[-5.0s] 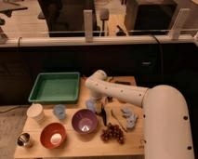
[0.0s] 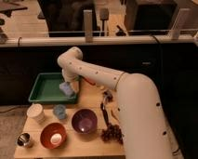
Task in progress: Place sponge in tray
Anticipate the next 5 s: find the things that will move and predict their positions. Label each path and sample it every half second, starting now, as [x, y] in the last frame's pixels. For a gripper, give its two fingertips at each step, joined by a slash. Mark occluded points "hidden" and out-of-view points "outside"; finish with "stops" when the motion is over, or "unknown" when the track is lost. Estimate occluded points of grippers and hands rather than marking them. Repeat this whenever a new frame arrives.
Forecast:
blue sponge: [67, 89] [66, 90] [65, 91] [64, 91] [64, 92] [63, 92] [62, 93] [61, 94] [60, 94] [59, 95] [58, 96]
robot's right gripper: [70, 87]/[66, 82] [70, 89]/[63, 81] [69, 90]/[61, 82] [66, 89]/[61, 84] [68, 92]/[59, 83] [68, 93]/[58, 84] [66, 92]/[61, 87] [67, 94]/[59, 86] [66, 94]/[60, 88] stops

